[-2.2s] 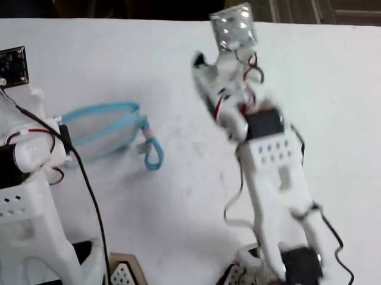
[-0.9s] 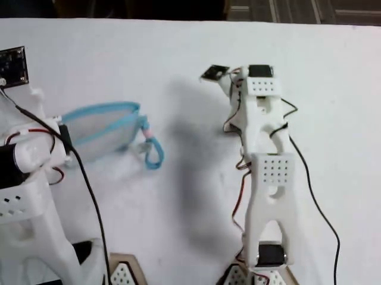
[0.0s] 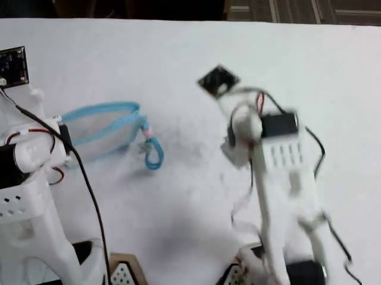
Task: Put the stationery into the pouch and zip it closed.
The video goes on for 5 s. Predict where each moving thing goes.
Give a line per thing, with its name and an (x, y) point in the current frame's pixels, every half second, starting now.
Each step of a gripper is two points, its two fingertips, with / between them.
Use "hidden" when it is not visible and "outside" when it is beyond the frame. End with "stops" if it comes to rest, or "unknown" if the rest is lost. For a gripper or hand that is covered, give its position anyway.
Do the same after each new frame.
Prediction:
clear pouch with blue zipper: (101, 132) (101, 132) (101, 132) (101, 132) (101, 132) (101, 132) (101, 131) (101, 131) (106, 125) (111, 119) (115, 113)
pale pink eraser: hidden (159, 88) (129, 96) (105, 109) (100, 128) (96, 128) (96, 128) (96, 128) hidden hidden hidden
left gripper: (65, 129)/(63, 126) (65, 129)/(63, 126) (65, 129)/(63, 126) (65, 129)/(63, 126) (65, 129)/(63, 126) (65, 129)/(63, 125) (65, 128)/(63, 125) (65, 128)/(63, 125) (70, 123)/(66, 119) (74, 117)/(70, 114) (79, 112)/(74, 109)
right gripper: (233, 131)/(243, 123) (161, 95)/(178, 92) (119, 98)/(136, 94) (100, 108)/(123, 100) (104, 115)/(143, 102) (156, 134)/(187, 120) (159, 146)/(180, 133) (151, 137)/(167, 129) (169, 115)/(183, 106) (187, 93)/(198, 83) (205, 71)/(214, 59)

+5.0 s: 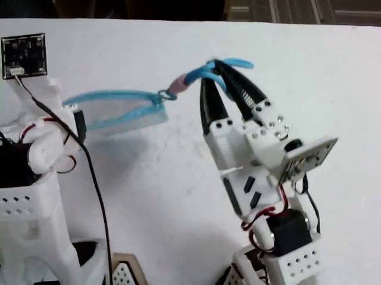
clear pouch with blue zipper: (115, 113) (146, 122) (122, 129) (118, 134) (116, 134) (115, 133) (112, 137) (108, 163) (109, 193) (102, 202) (95, 202)
pale pink eraser: hidden hidden hidden hidden hidden hidden hidden hidden (124, 176) (120, 183) (115, 189)
left gripper: (79, 112)/(74, 109) (93, 77)/(58, 80) (76, 73)/(35, 80) (50, 130)/(15, 149) (123, 140)/(79, 145) (122, 116)/(97, 119) (104, 121)/(97, 121) (98, 137)/(86, 137) (94, 134)/(81, 134) (85, 129)/(74, 129) (78, 127)/(67, 127)
right gripper: (205, 71)/(214, 59) (156, 65)/(165, 53) (113, 53)/(121, 40) (100, 47)/(107, 34) (97, 43)/(104, 30) (104, 39)/(110, 27) (133, 21)/(140, 11) (143, 6)/(150, 0) (135, 3)/(143, 0) outside outside

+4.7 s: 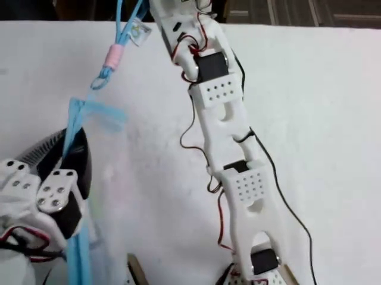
clear pouch with blue zipper: (98, 203) (93, 201) (97, 193) (121, 147) (133, 129) (131, 131) (126, 135) (127, 135) (127, 133) (130, 137) (131, 149)
left gripper: (82, 127)/(70, 127) (76, 126)/(65, 127) (81, 119)/(69, 119) (115, 84)/(107, 83) (144, 107)/(122, 103) (153, 112)/(125, 106) (158, 107)/(126, 100) (160, 105)/(130, 97) (155, 97)/(135, 92) (146, 99)/(137, 97) (124, 115)/(116, 112)

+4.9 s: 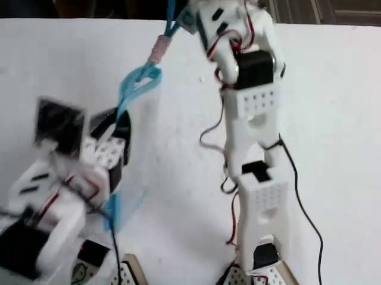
clear pouch with blue zipper: (131, 148) (132, 153) (167, 141) (167, 132) (168, 123) (168, 120) stops
left gripper: (127, 109)/(118, 107) (115, 136)/(105, 132) (45, 170)/(38, 168) (59, 143)/(51, 140) (73, 116)/(65, 112) (83, 123)/(77, 119) (95, 153)/(90, 149) (102, 167)/(97, 163) (100, 188)/(95, 185) (100, 193)/(94, 191) (101, 194)/(95, 191)
right gripper: outside outside (242, 15)/(250, 11) (224, 37)/(240, 30) (207, 59)/(229, 49) (209, 91)/(232, 78) (223, 135)/(239, 125) (224, 173)/(231, 169) (226, 196)/(232, 192) (227, 202)/(233, 198) (227, 202)/(233, 199)

